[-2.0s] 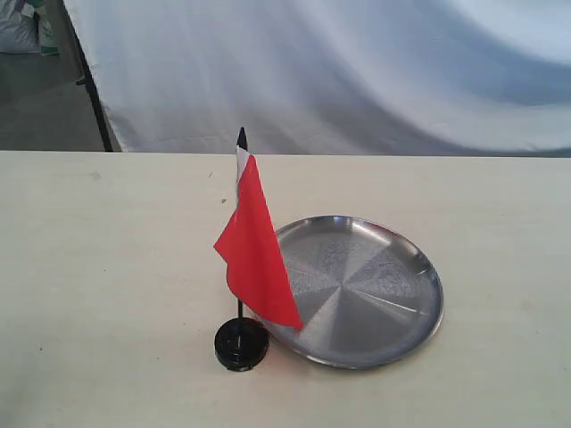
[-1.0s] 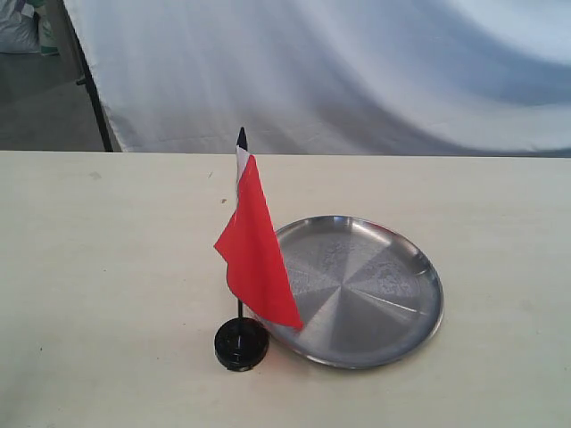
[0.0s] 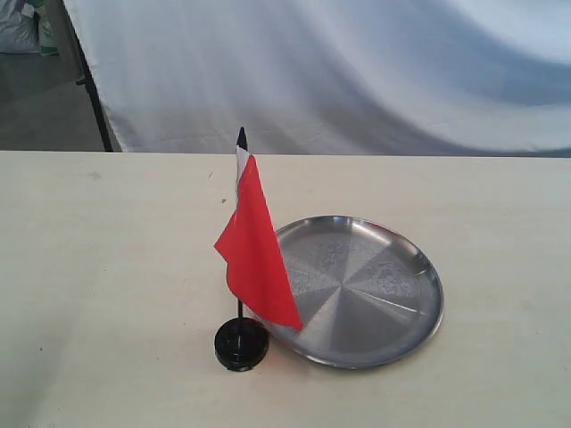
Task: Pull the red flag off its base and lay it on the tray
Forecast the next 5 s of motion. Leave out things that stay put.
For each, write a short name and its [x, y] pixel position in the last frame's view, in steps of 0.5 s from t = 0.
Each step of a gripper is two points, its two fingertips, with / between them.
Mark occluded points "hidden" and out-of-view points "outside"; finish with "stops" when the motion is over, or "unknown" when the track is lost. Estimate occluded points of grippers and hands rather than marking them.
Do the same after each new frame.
red flag on black pole: [256, 247] [256, 247] [256, 247] [256, 247] [256, 247] [258, 245] [253, 233] [237, 209] [269, 161] [300, 215] [318, 234]
robot's left gripper: outside outside [143, 187]/[143, 187] [155, 259]/[157, 261] [166, 283]/[188, 309] [212, 280]/[238, 311] [251, 240]/[281, 270] [277, 250]/[278, 251] [330, 210]/[331, 211] [340, 244]/[341, 245] [340, 256]/[341, 256]

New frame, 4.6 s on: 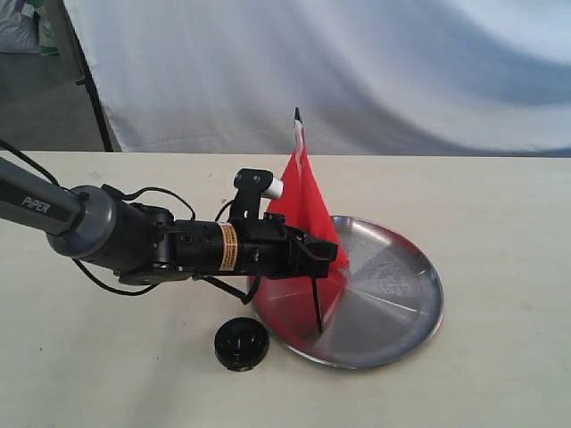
red flag on black pole: [306, 226] [321, 236] [337, 246] [357, 258] stops
robot's left gripper: [338, 254]/[339, 254] [340, 256]/[341, 256] [329, 263]/[345, 268] [321, 263]/[346, 271] [343, 203]/[365, 214] [336, 247]/[336, 247] [229, 300]/[229, 301] outside outside [62, 414]/[62, 414] [15, 342]/[15, 342]

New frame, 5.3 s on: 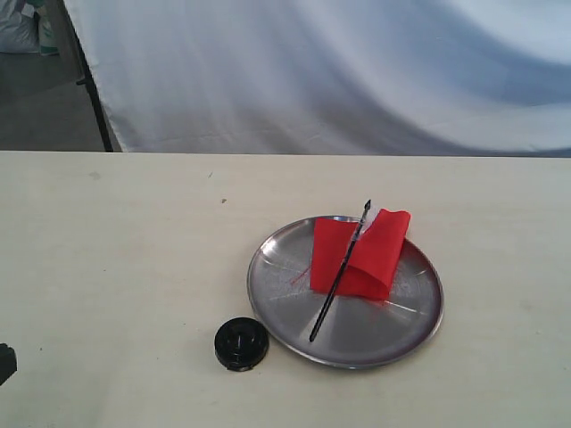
robot's left gripper: [17, 361]/[17, 361] [11, 367]/[11, 367] [6, 362]/[6, 362] outside outside outside outside outside stops

